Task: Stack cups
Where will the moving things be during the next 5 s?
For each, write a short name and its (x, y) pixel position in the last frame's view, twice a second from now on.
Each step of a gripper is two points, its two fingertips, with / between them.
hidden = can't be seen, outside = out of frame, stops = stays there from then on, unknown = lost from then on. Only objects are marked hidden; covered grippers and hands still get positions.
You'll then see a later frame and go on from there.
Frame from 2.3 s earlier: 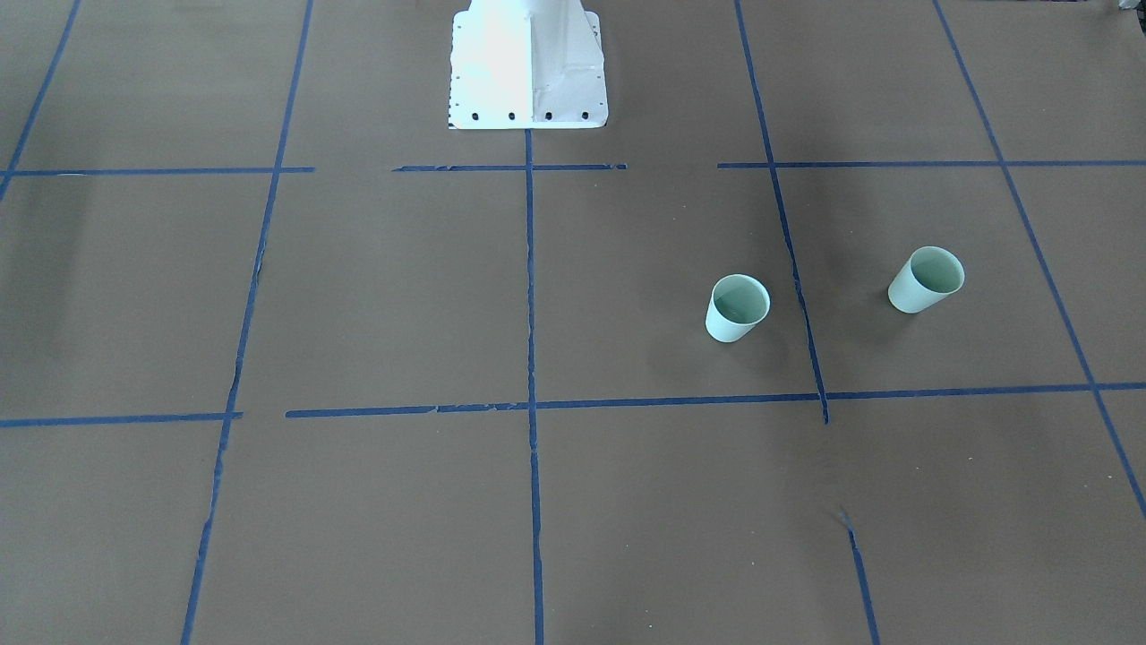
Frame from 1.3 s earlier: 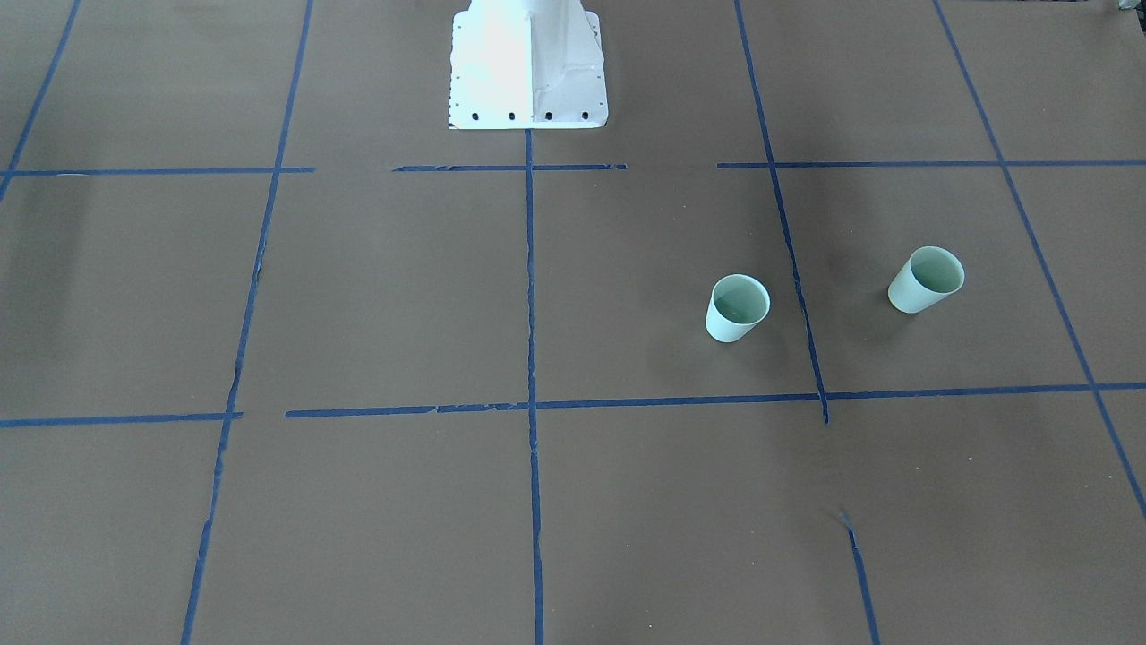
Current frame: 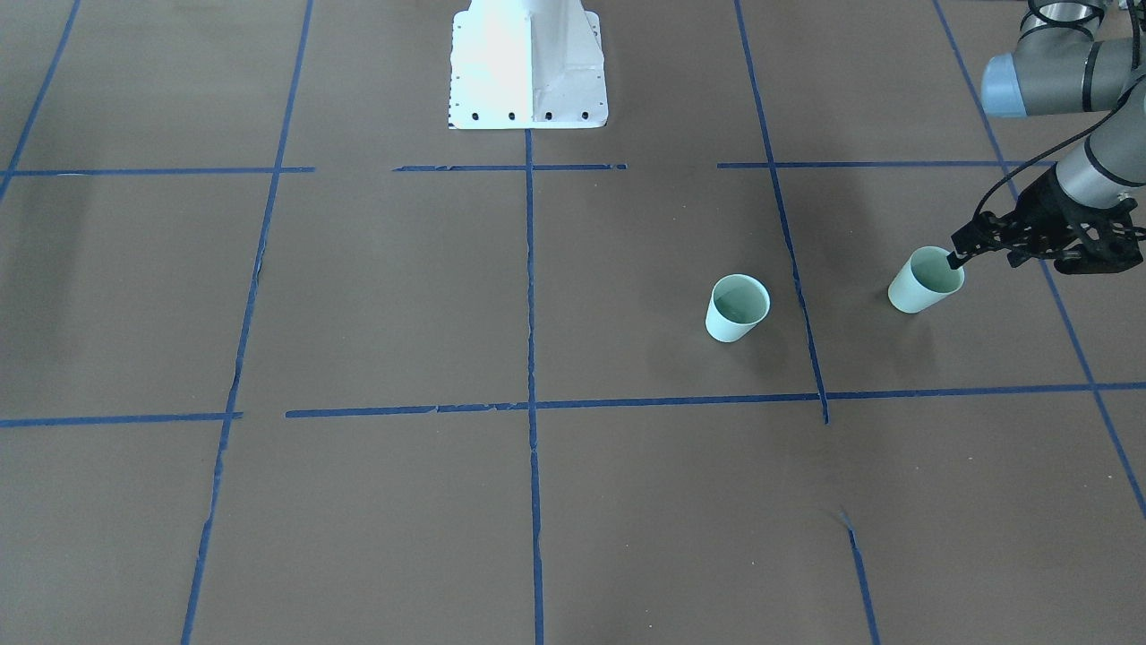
mint green cup: (926, 279) (921, 272) (916, 265) (898, 262) (851, 269) (803, 275) (760, 282) (763, 283) (759, 283) (748, 293) (740, 303)
robot's left gripper: (1010, 264)/(953, 265) (983, 269)/(935, 269) (952, 273)/(946, 273) (930, 250)/(928, 250) (871, 256)/(870, 257) (784, 270)/(783, 270) (782, 266)/(781, 267) (781, 267)/(780, 268) (778, 266)/(776, 267) (782, 264)/(770, 270) (819, 247)/(771, 269)

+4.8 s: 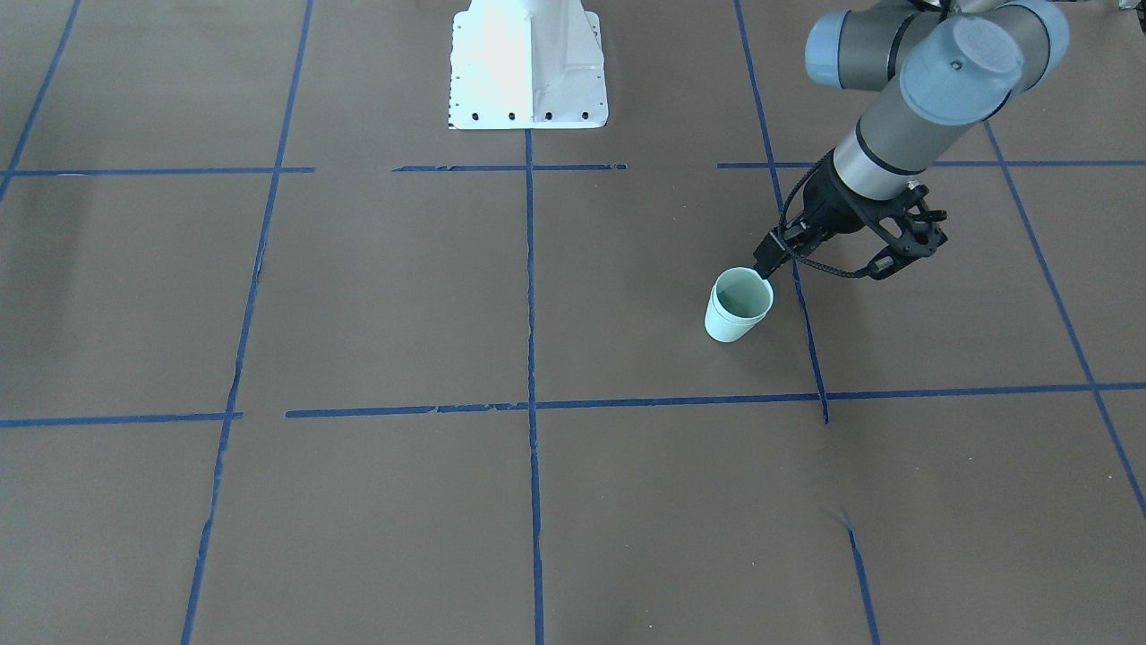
robot's left gripper: (795, 256)/(764, 272) (914, 243)/(857, 260) (1081, 218)/(1016, 220) outside/(1125, 194) outside outside outside outside outside outside outside

